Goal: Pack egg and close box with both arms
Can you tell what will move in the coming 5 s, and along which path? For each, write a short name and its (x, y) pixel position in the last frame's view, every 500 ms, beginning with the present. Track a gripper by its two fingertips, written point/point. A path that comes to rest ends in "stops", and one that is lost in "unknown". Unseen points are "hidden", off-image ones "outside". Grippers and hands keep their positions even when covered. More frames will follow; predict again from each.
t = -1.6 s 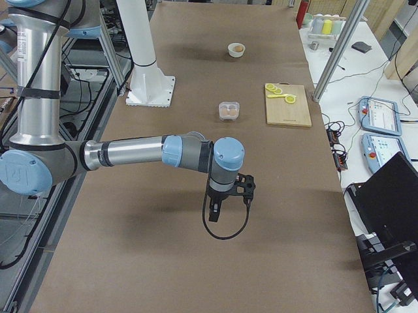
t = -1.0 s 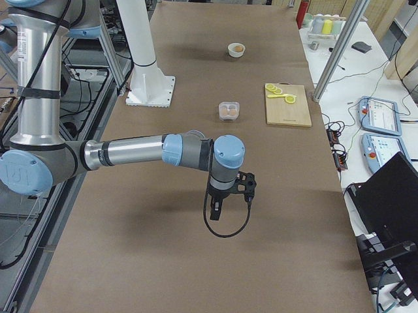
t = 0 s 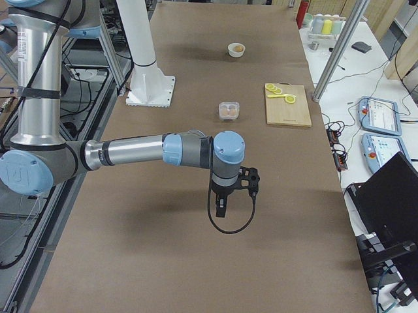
robot's left gripper: outside outside outside outside outside outside (241, 8)/(241, 13) (244, 23)/(244, 28) (243, 31)/(242, 38) (241, 35)/(240, 41) (239, 39)/(237, 46)
robot's right gripper: (221, 191)/(220, 214) (221, 190)/(220, 213) (224, 181)/(224, 204) (225, 178)/(226, 200) (223, 175)/(223, 198) (223, 174)/(224, 196) (222, 173)/(223, 195) (223, 170)/(224, 192) (224, 165)/(226, 187) (223, 161)/(225, 183) (224, 161)/(225, 183)

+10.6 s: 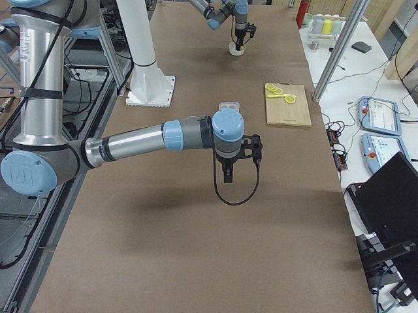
brown egg: (240, 48) (241, 48) (241, 48) (241, 47) (240, 47) (240, 46) (241, 47) (243, 48) (244, 49) (242, 64) (239, 79)
robot's left gripper: (238, 45)/(236, 51) (239, 45)/(236, 51) (239, 45)/(236, 51) (238, 45)/(236, 52) (239, 46)/(236, 51) (238, 44)/(236, 49) (233, 39)/(231, 44) (238, 37)/(235, 41) (241, 45)/(240, 49) (239, 64)/(239, 67) (235, 79)/(235, 81)

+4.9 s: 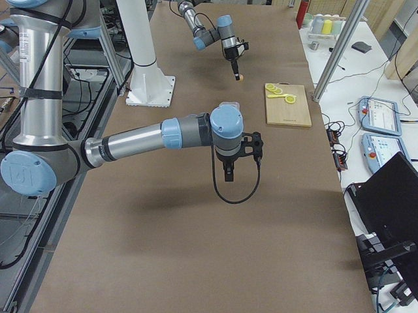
brown egg: (240, 78) (236, 84) (235, 90) (233, 96) (232, 98) (231, 100) (231, 101) hidden hidden hidden hidden
robot's left gripper: (237, 77)/(237, 79) (231, 87)/(231, 88) (231, 95)/(230, 97) (230, 97)/(230, 98) (230, 98)/(229, 100) (230, 99)/(229, 101) (228, 101)/(227, 103) (227, 100)/(226, 103) (226, 97)/(225, 100) (232, 91)/(231, 94) (235, 71)/(235, 73)
robot's right gripper: (228, 154)/(229, 176) (228, 153)/(229, 176) (228, 150)/(229, 173) (227, 147)/(228, 170) stops

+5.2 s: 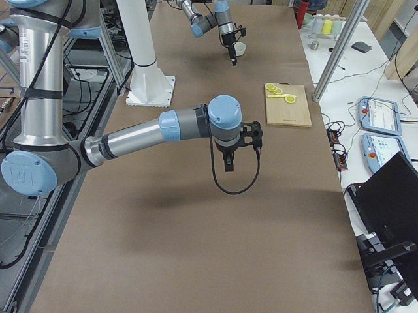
robot's left gripper: (234, 62)/(233, 65) (231, 50)/(231, 52) (233, 30)/(232, 32) (233, 18)/(233, 20) stops
robot's right gripper: (228, 144)/(230, 166) (232, 146)/(231, 168) (235, 139)/(234, 158) (239, 143)/(240, 150) (243, 142)/(243, 142) (241, 128)/(241, 128) (236, 121)/(236, 121) (233, 120)/(233, 120) (232, 115)/(232, 115) (236, 97)/(236, 97) (232, 81)/(232, 81)

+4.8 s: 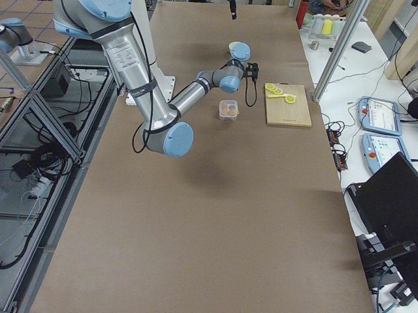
robot's left gripper: (233, 17)/(232, 18) (233, 17)/(232, 18) (231, 15)/(231, 17) (235, 6)/(236, 9) outside/(236, 1) outside/(234, 1) outside/(232, 4) outside/(231, 3) outside/(231, 0) stops
robot's right gripper: (234, 87)/(234, 87) (231, 74)/(231, 74) (240, 70)/(240, 79) (253, 87)/(254, 103) (254, 119)/(260, 135) (243, 154)/(247, 174) (226, 177)/(225, 200) (223, 193)/(221, 217) (222, 200)/(221, 224) stops

